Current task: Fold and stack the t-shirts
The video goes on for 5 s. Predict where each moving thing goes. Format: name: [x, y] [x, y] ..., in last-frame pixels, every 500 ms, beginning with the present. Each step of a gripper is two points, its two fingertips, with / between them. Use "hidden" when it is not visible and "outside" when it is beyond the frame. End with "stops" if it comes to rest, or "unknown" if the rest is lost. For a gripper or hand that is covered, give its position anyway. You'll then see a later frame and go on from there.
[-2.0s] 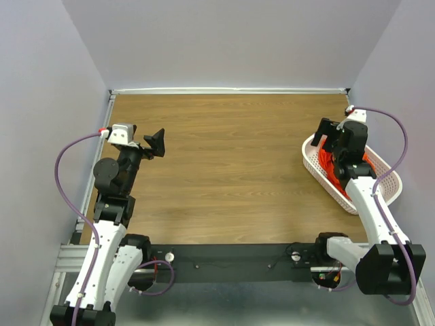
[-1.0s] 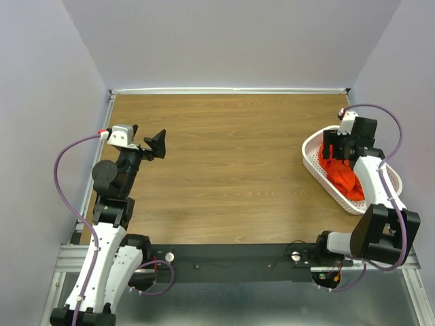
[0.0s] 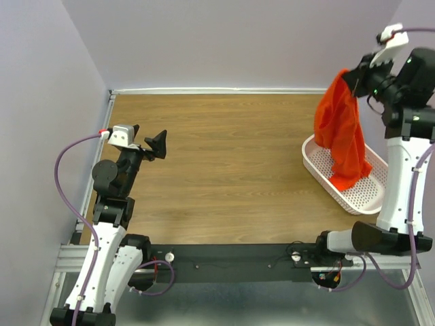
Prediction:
orange t-shirt: [342, 131] [291, 93] [272, 128] [239, 111] [232, 155] [236, 169] [236, 171] [236, 172] [236, 172] [236, 167] [236, 160]
robot's left gripper: [139, 125]/[164, 129] [139, 124]/[164, 129] [139, 124]/[165, 128] [140, 123]/[165, 128] [140, 123]/[165, 129] [163, 125]/[184, 135] [216, 142]/[232, 151] [216, 147]/[229, 155] [222, 145]/[232, 155] [232, 150]/[232, 150] [242, 118]/[242, 118]
robot's right gripper: [343, 73]/[343, 73] [326, 30]/[326, 30] [253, 59]/[253, 59] [256, 37]/[256, 37] [240, 96]/[240, 95] [267, 143]/[284, 133] [273, 168]/[286, 152] stops

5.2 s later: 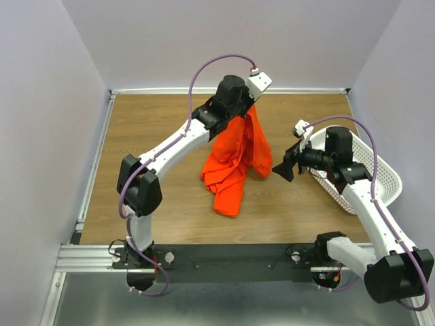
orange t-shirt: [236, 158] [242, 151] [245, 153] [245, 153] [245, 153] [245, 153] [236, 152] [221, 149] [222, 153] [225, 159] [226, 162]
robot's left gripper: [247, 100]/[247, 100] [261, 75]/[263, 76] [205, 89]/[226, 92] [190, 167]/[206, 167] [197, 168]/[210, 168] [201, 170]/[212, 171] [201, 154]/[201, 154] [166, 113]/[166, 113] [160, 113]/[160, 113] [149, 115]/[162, 112] [134, 136]/[153, 135]
robot's right gripper: [273, 168]/[285, 152] [273, 168]/[286, 153] [272, 174]/[282, 158] [253, 183]/[259, 167] [247, 170]/[256, 159] [251, 162]/[252, 160] [260, 159]/[260, 159] [282, 170]/[282, 170] [298, 185]/[298, 185] [286, 203]/[290, 179] [215, 207]/[213, 190]

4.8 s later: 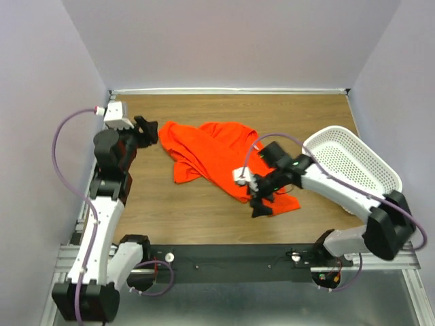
orange t-shirt: [226, 162] [226, 162] [226, 162] [226, 162] [226, 162] [226, 162] [225, 167] [222, 176] [223, 177] [223, 177] [229, 171]
robot's left gripper: [140, 123]/[156, 121] [112, 141]/[134, 136] [102, 147]/[124, 140] [102, 147]/[124, 140] [102, 147]/[125, 140] [102, 147]/[125, 140] [102, 147]/[125, 140] [109, 143]/[132, 137] [154, 164]/[167, 157] [153, 160]/[166, 154] [153, 160]/[166, 154]
robot's right gripper: [252, 215]/[248, 194] [187, 181]/[191, 172] [191, 175]/[195, 167] [191, 172]/[195, 166] [191, 171]/[195, 165] [193, 170]/[194, 167] [194, 184]/[194, 184] [215, 227]/[206, 208] [245, 125]/[257, 117] [243, 130]/[254, 128] [257, 128]/[257, 128]

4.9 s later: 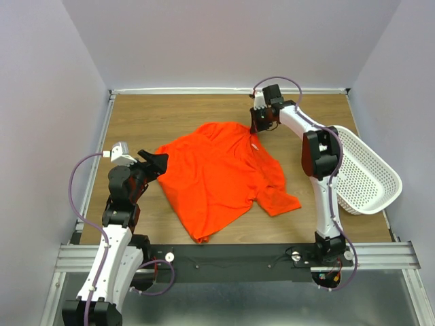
orange t-shirt: [223, 177] [256, 147] [260, 143] [261, 142] [265, 141] [269, 140] [270, 139] [270, 139] [270, 139] [264, 139] [256, 141]
robot's left gripper: [153, 160]/[166, 154] [154, 158]/[167, 152] [175, 158]/[186, 154] [206, 148]/[215, 146] [216, 141]/[216, 141] [245, 145]/[256, 148] [219, 140]/[229, 140] [228, 143]/[237, 142] [232, 132]/[232, 132] [209, 115]/[209, 115] [186, 138]/[192, 138]
robot's right gripper: [251, 132]/[251, 132] [302, 97]/[306, 97] [270, 119]/[285, 113] [258, 133]/[270, 123] [263, 137]/[276, 127] [274, 132]/[287, 124] [272, 135]/[285, 126] [271, 136]/[283, 128] [271, 136]/[283, 128] [270, 138]/[281, 130] [269, 140]/[279, 131]

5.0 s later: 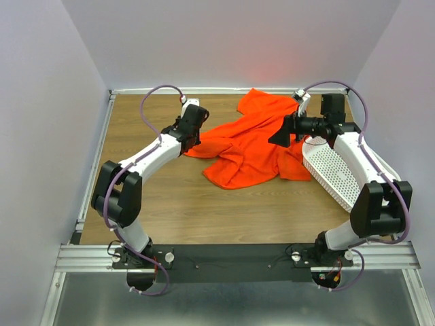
orange t-shirt: [256, 141] [256, 141] [256, 141] [256, 141] [256, 141] [256, 141] [252, 140] [251, 139] [250, 139] [228, 182] [226, 183]
robot's left gripper: [186, 138]/[192, 138] [172, 157]/[181, 155] [185, 152]/[191, 149] [184, 151]/[190, 149] [182, 151]/[187, 149] [185, 149]/[185, 149] [169, 138]/[169, 138] [169, 140]/[169, 140] [166, 139]/[166, 139] [160, 139]/[160, 139] [152, 142]/[152, 142]
robot's right gripper: [269, 140]/[279, 131] [268, 142]/[278, 134] [268, 143]/[278, 135] [268, 143]/[278, 136] [268, 144]/[278, 136] [268, 144]/[278, 136] [231, 208]/[231, 189] [214, 202]/[218, 183] [216, 192]/[216, 192] [189, 243]/[189, 242] [203, 185]/[205, 164]

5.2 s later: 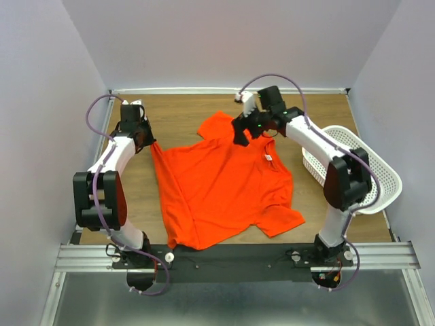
robot's right gripper: [233, 143]/[245, 131] [252, 134]/[266, 129] [259, 133]/[265, 131] [277, 138]/[277, 138] [258, 119]/[272, 113] [244, 113]/[257, 114] [236, 117]/[245, 118] [241, 122]/[241, 122] [245, 113]/[245, 113] [251, 193]/[255, 181] [253, 152]/[263, 145]

